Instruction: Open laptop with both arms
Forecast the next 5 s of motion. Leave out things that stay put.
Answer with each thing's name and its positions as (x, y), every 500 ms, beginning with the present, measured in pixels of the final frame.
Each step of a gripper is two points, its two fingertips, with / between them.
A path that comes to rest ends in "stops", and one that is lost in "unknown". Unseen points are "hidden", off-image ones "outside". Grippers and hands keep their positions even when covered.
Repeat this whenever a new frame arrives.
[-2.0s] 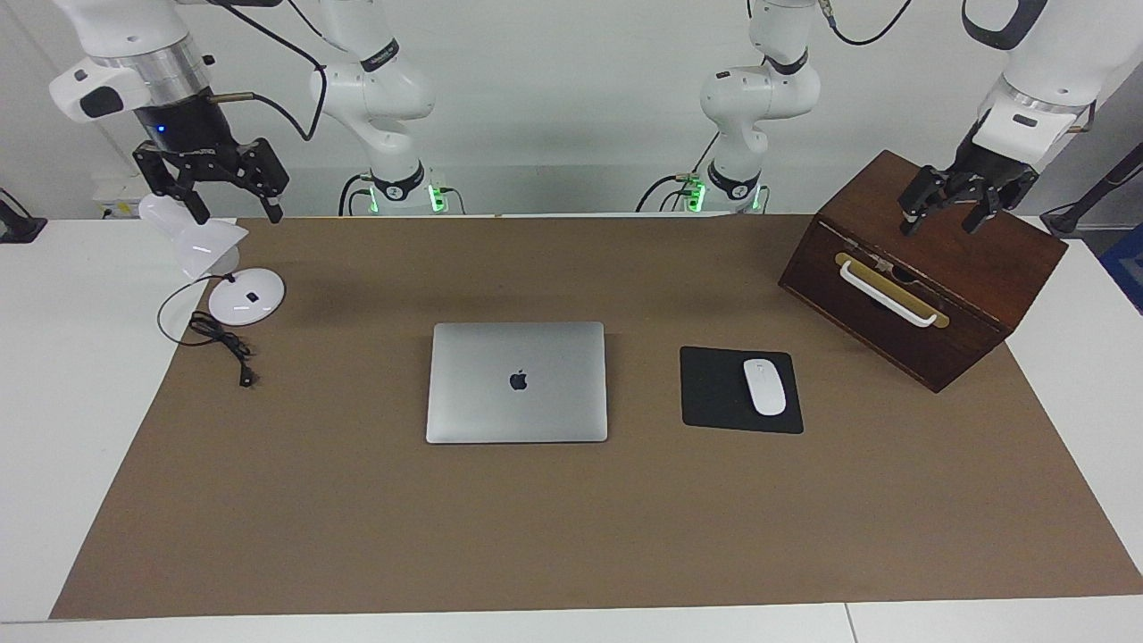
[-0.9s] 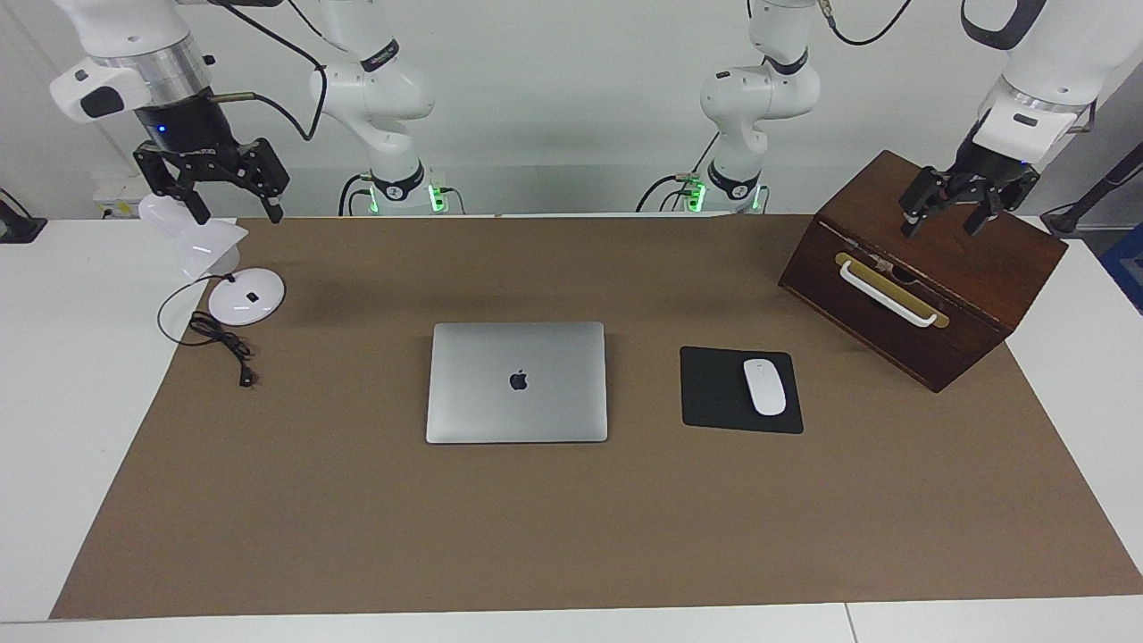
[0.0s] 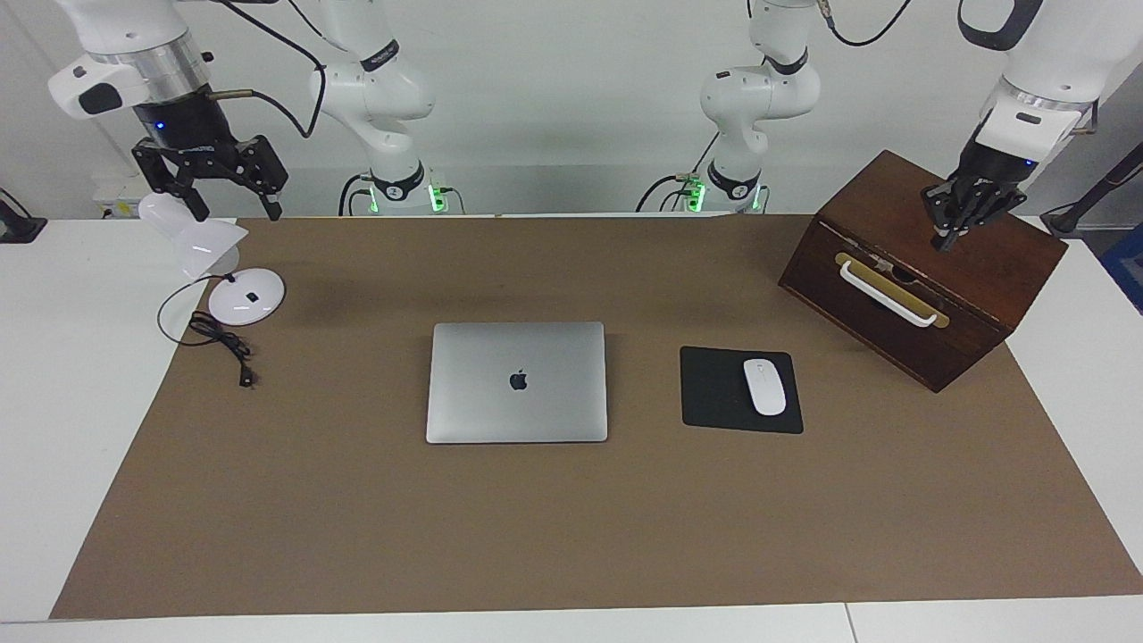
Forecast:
robot's left gripper: (941, 245)/(941, 245) (939, 270)/(940, 270) (887, 301)/(888, 301) (825, 328)/(825, 328) (773, 339)/(774, 339) (724, 340)/(724, 340) (685, 342)/(685, 342) (646, 335)/(646, 335) (618, 342)/(618, 342) (605, 343)/(605, 343) (594, 351)/(595, 351)
robot's right gripper: (206, 217)/(274, 216) (210, 265)/(274, 266) (239, 308)/(300, 308) (310, 315)/(362, 312) (385, 311)/(423, 303) (469, 303)/(496, 298) (494, 295)/(511, 296) (492, 305)/(510, 308) (490, 308)/(511, 312) stops

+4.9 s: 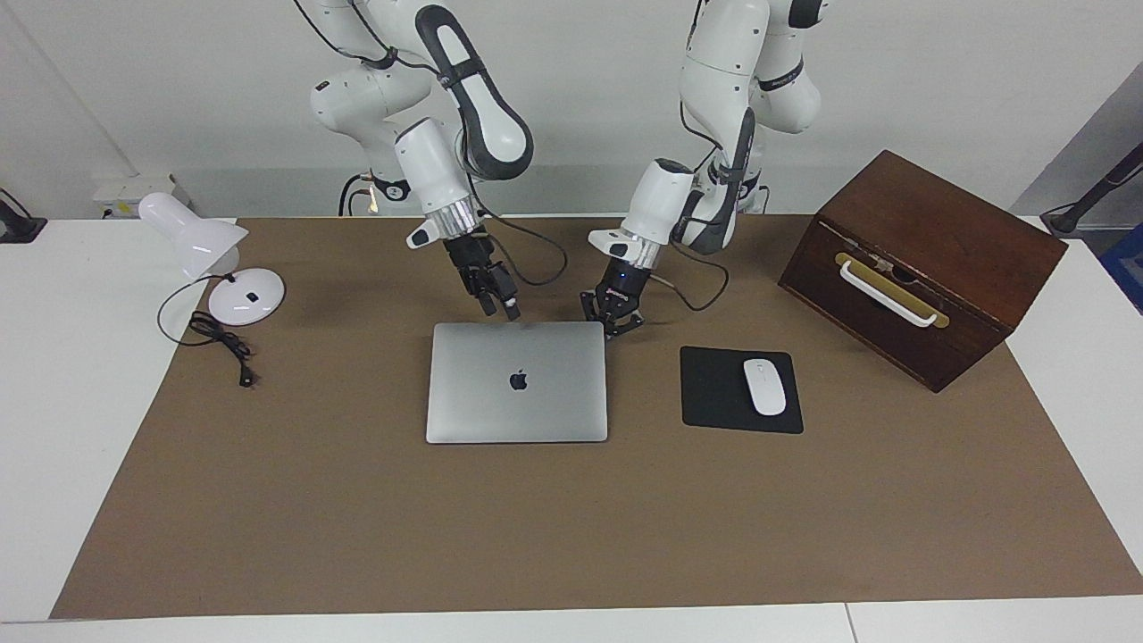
robot's right gripper: (493, 314)/(514, 318) (491, 318)/(512, 323) (490, 328)/(511, 334) (487, 332)/(509, 338) (495, 335)/(516, 339) (501, 339)/(523, 341) (500, 344)/(520, 344) (498, 347)/(515, 345) (498, 350)/(514, 346) (483, 362)/(494, 358) (468, 375)/(476, 370)

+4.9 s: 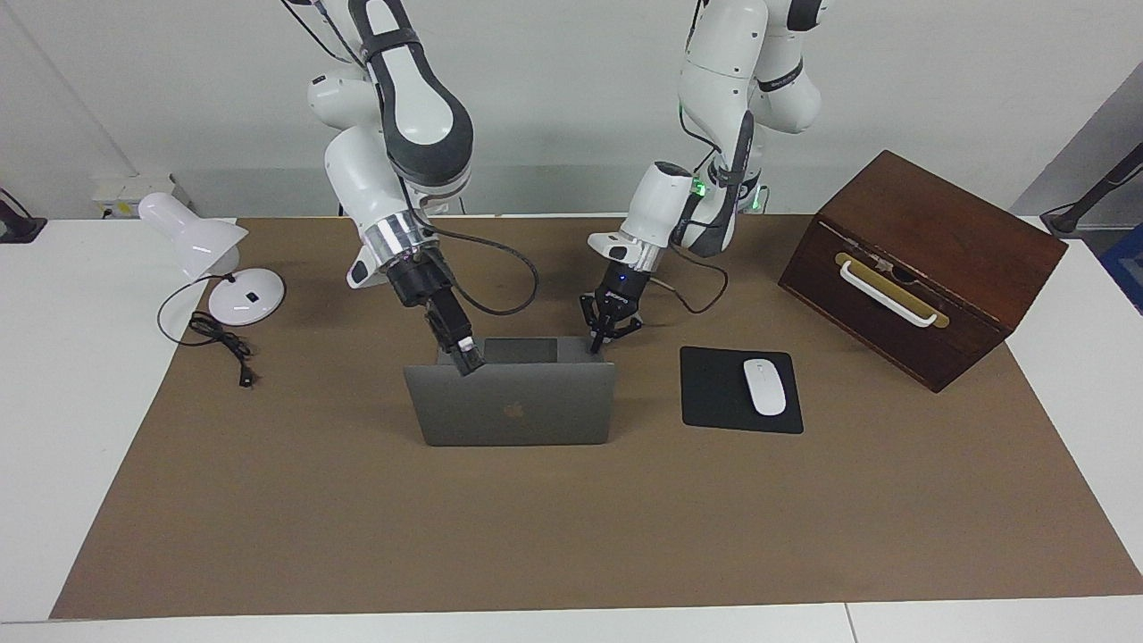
robot's left gripper: (594, 353)/(595, 353) (594, 353)/(595, 353) (594, 353)/(595, 353) (592, 357)/(592, 357) (602, 356)/(603, 356) (626, 334)/(626, 334) (667, 333)/(668, 333) (752, 305)/(752, 305) (819, 274)/(820, 275) (870, 249)/(882, 252) (876, 232)/(935, 240)
robot's right gripper: (470, 373)/(478, 368) (466, 382)/(472, 378) (456, 393)/(460, 383) (408, 427)/(422, 418) (327, 425)/(355, 422) (238, 388)/(277, 387) (178, 317)/(242, 318) (166, 250)/(233, 254) (215, 229)/(278, 230) (273, 234)/(339, 231) (262, 230)/(329, 230)

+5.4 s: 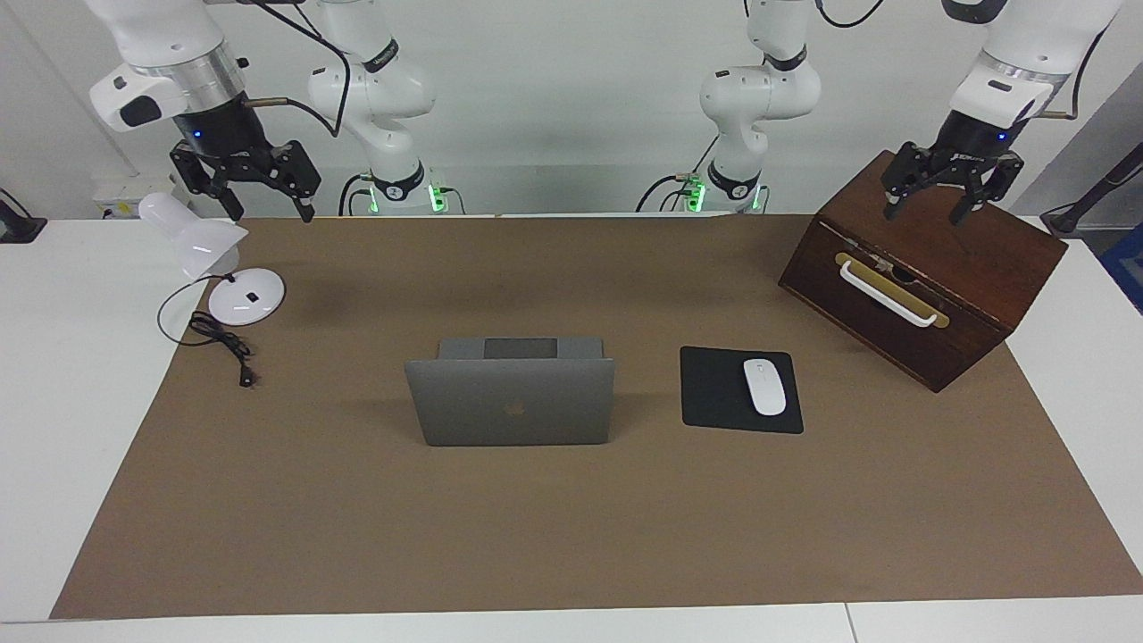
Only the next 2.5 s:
robot's left gripper: (894, 215)/(954, 219) (894, 215)/(953, 216) (880, 221)/(935, 220) stops
robot's right gripper: (241, 216)/(306, 218) (226, 215)/(291, 218) (220, 216)/(284, 220) stops

